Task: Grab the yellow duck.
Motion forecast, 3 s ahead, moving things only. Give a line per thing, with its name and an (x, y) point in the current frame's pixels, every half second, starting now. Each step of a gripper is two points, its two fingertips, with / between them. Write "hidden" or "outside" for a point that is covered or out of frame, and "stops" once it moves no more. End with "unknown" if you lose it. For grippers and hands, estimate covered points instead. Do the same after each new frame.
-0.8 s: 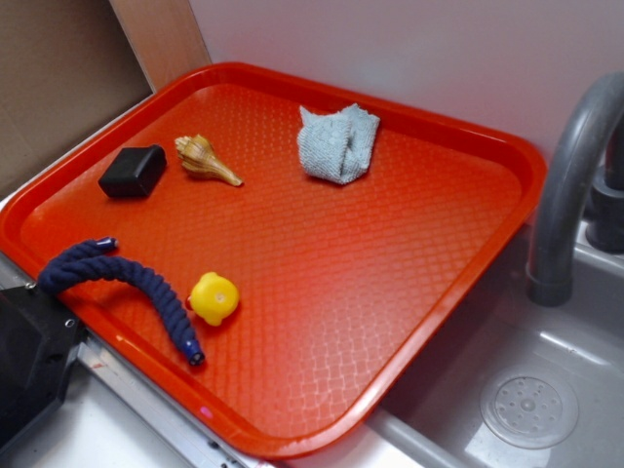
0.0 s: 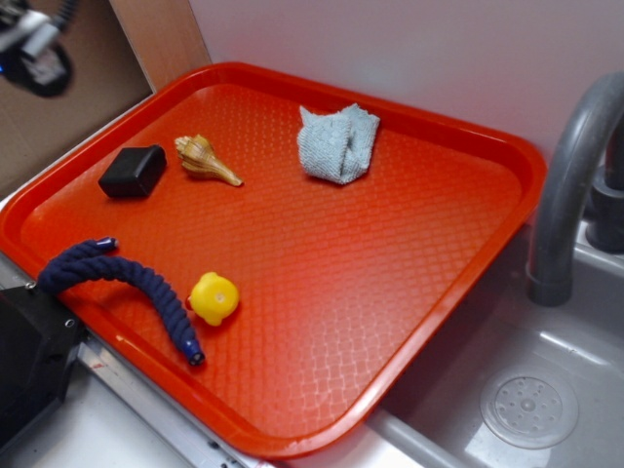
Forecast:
yellow rubber duck: (214, 298) (214, 298) (214, 298) (214, 298) (215, 302) (201, 260) (174, 99)
robot's right gripper: (18, 60)/(62, 78) (174, 185)/(219, 233) (202, 251)/(241, 309) (203, 277)/(239, 333) (216, 291)/(242, 337) (205, 263)/(231, 301) (155, 86)/(200, 104)

